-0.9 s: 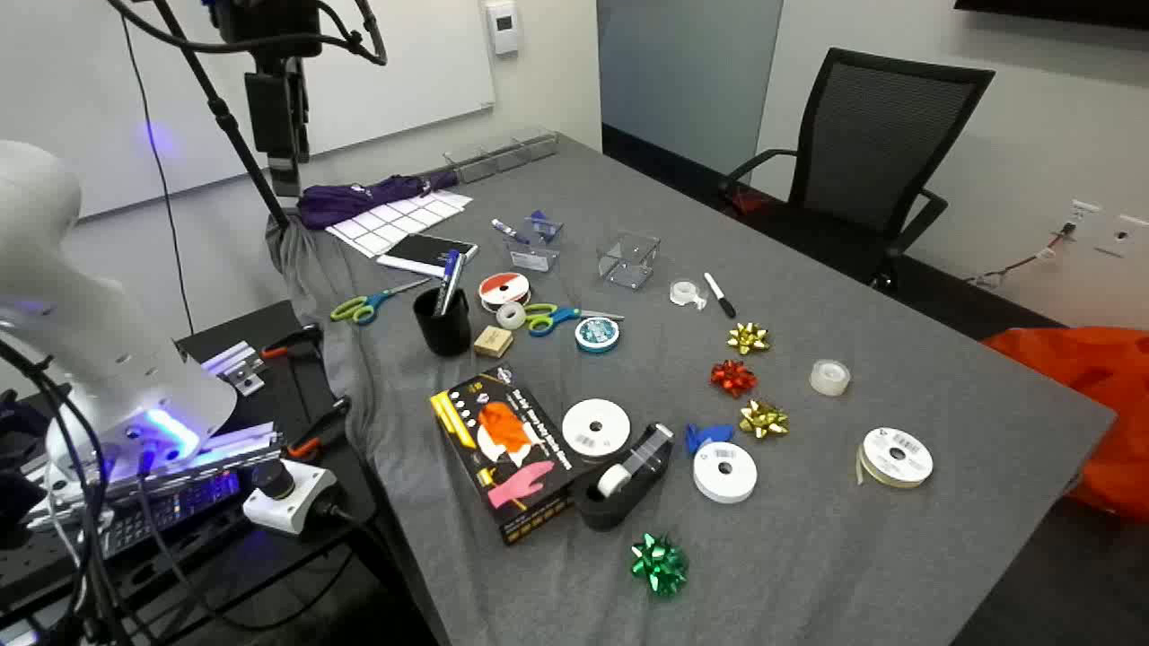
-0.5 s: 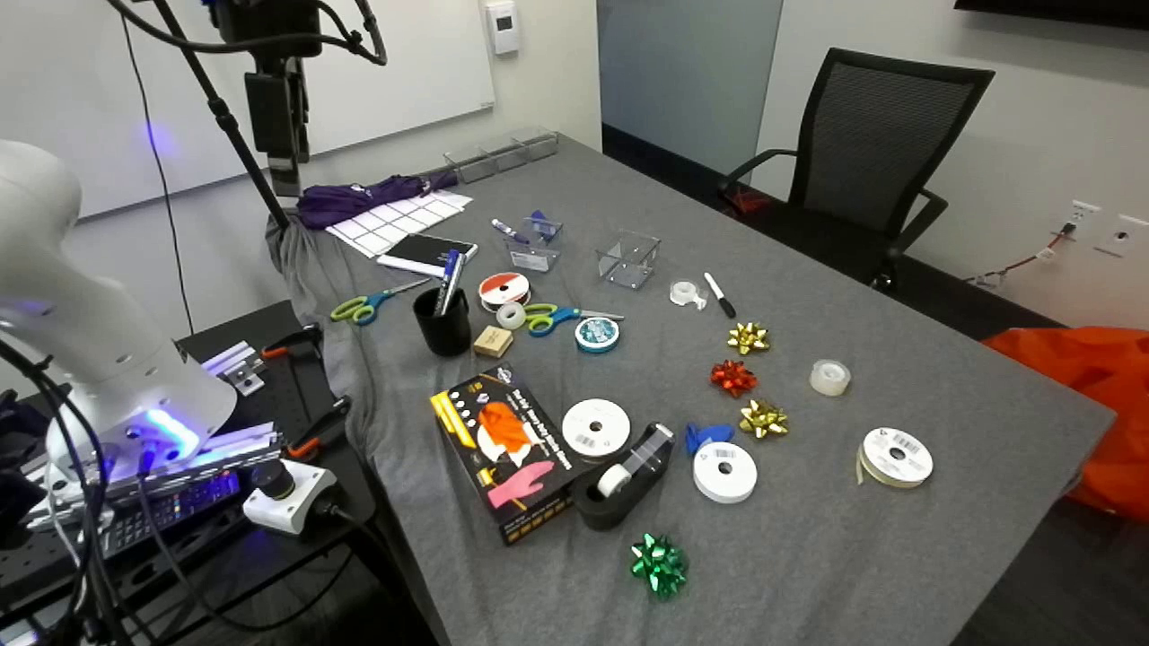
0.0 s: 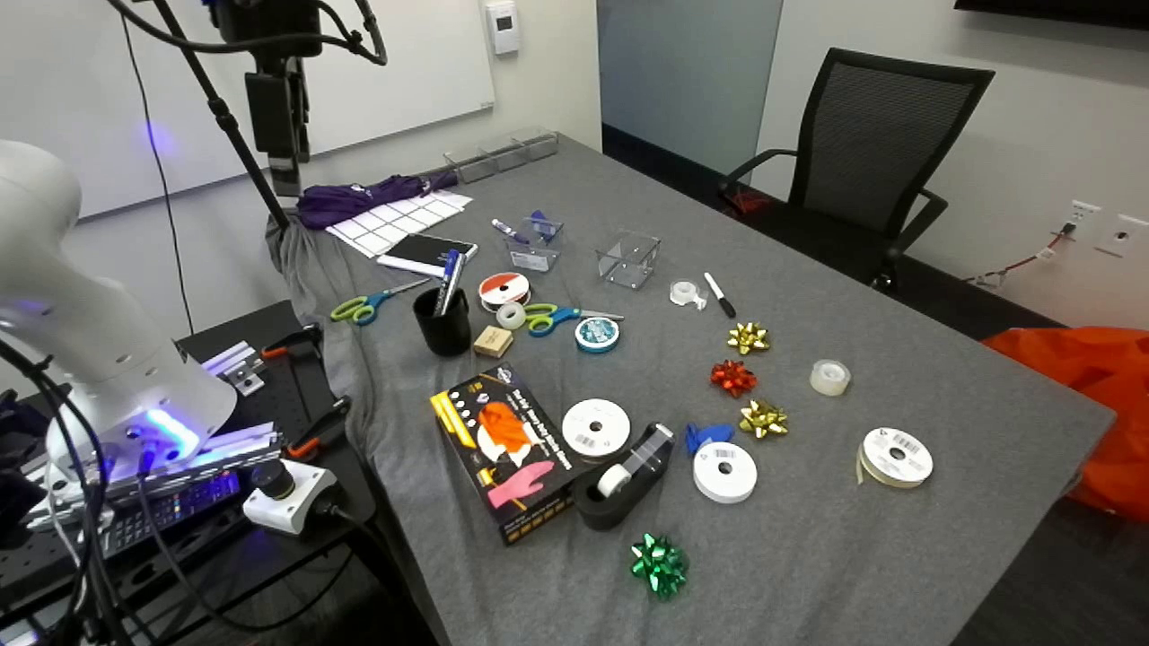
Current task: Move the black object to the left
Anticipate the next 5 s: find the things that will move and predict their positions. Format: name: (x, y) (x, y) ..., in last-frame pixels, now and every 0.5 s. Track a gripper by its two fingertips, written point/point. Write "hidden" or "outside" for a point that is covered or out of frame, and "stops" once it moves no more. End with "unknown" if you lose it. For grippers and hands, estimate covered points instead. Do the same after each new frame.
gripper: (292, 191)/(299, 161) (358, 220)/(355, 187) (472, 254)/(444, 225) (540, 246)/(494, 226) (549, 269)/(505, 245) (581, 357)/(538, 325) (592, 427)/(547, 389) (614, 437)/(565, 400) (631, 431)/(579, 397) (631, 444)/(580, 408) (634, 480)/(584, 441)

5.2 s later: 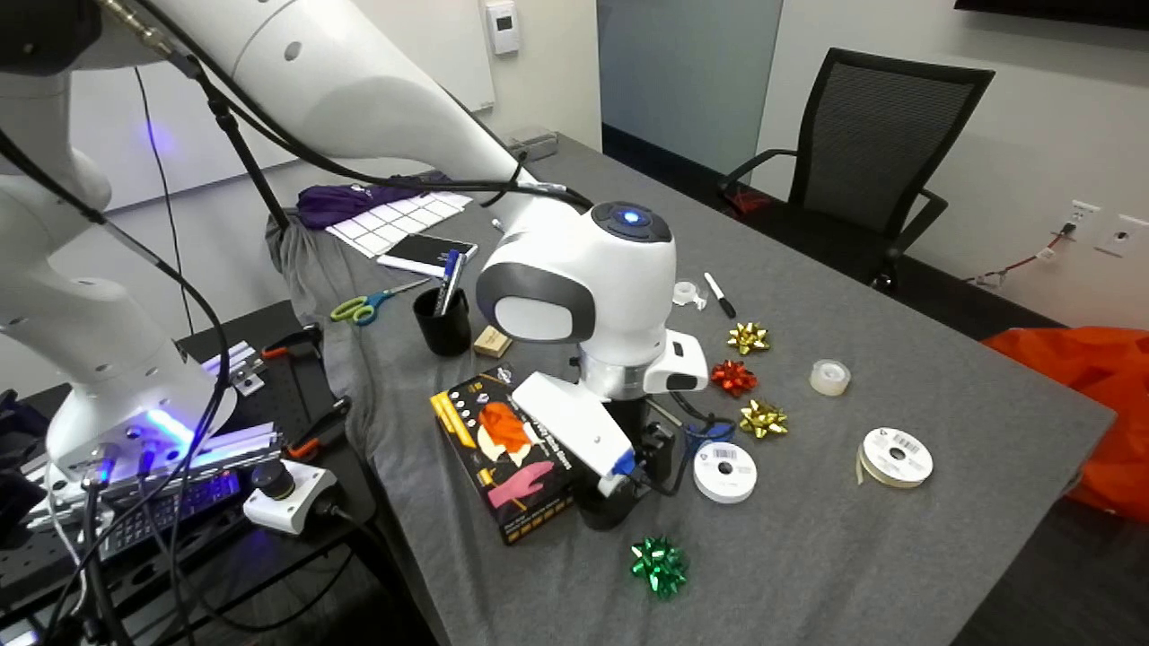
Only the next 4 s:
black tape dispenser: (623, 477) (625, 479) (630, 481) (642, 430) (653, 379) (638, 322) (643, 337) (653, 355) (653, 355)
gripper: (639, 490)/(588, 451) (642, 503)/(606, 476) (645, 502)/(613, 477) (654, 478)/(620, 453) (668, 404)/(636, 380) (644, 340)/(625, 317) (644, 356)/(633, 332) (659, 372)/(651, 342) (686, 366)/(670, 328)

